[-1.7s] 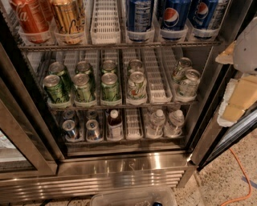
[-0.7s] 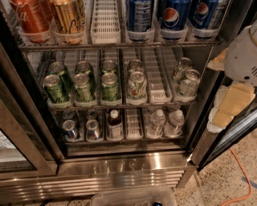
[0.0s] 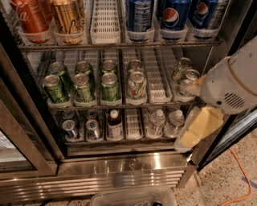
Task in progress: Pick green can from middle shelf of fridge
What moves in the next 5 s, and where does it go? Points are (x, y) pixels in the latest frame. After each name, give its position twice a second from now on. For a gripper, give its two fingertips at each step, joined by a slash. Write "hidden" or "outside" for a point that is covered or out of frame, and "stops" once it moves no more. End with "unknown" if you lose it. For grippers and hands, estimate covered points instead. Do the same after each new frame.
robot gripper: (179, 150)/(186, 89) (162, 154)/(177, 92) (145, 158)/(168, 95) (124, 171)/(152, 110) (102, 182)/(139, 126) (92, 180)/(133, 129) (81, 179)/(127, 133) (74, 176)/(124, 135) (72, 171)/(127, 133) (71, 171)/(127, 134) (74, 163)/(131, 133)

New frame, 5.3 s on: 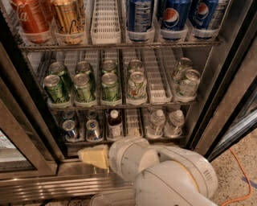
robot gripper: (79, 154)/(137, 130) (83, 142)/(144, 120) (72, 138)/(137, 116) (69, 143)/(133, 120) (65, 148)/(129, 125) (65, 150)/(128, 129) (59, 150)/(121, 127) (57, 149)/(120, 128) (56, 148)/(118, 131) (61, 136)/(120, 125) (64, 128)/(119, 118)

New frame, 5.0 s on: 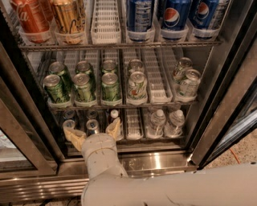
robot gripper: (64, 128)/(119, 118) (65, 124)/(120, 112) (64, 118)/(120, 106) (70, 115)/(124, 105) (76, 113)/(128, 103) (75, 112)/(127, 102) (82, 107)/(121, 99) (88, 102)/(122, 95) (91, 98)/(125, 92) (96, 96)/(127, 91) (97, 94)/(127, 89)

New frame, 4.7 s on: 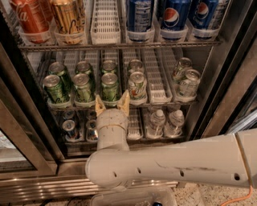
green soda can: (110, 88) (110, 88) (110, 88) (110, 88) (110, 88) (110, 87) (110, 85) (110, 81) (111, 78) (113, 78) (116, 79)
robot gripper: (98, 95)/(128, 90) (97, 93)/(126, 88) (96, 90)/(125, 87) (97, 88)/(125, 85) (98, 86)/(122, 83) (98, 86)/(121, 83) (98, 84)/(122, 81) (98, 80)/(122, 77) (99, 77)/(123, 75) (100, 76)/(126, 74) (101, 78)/(128, 76)

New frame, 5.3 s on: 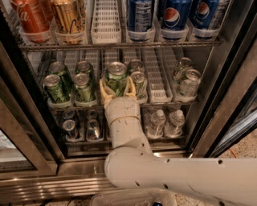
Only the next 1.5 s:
green soda can: (117, 80) (115, 81) (116, 82) (119, 87)
robot gripper: (102, 79)/(130, 77) (99, 80)/(128, 77) (99, 82)/(129, 78) (102, 86)/(133, 82)

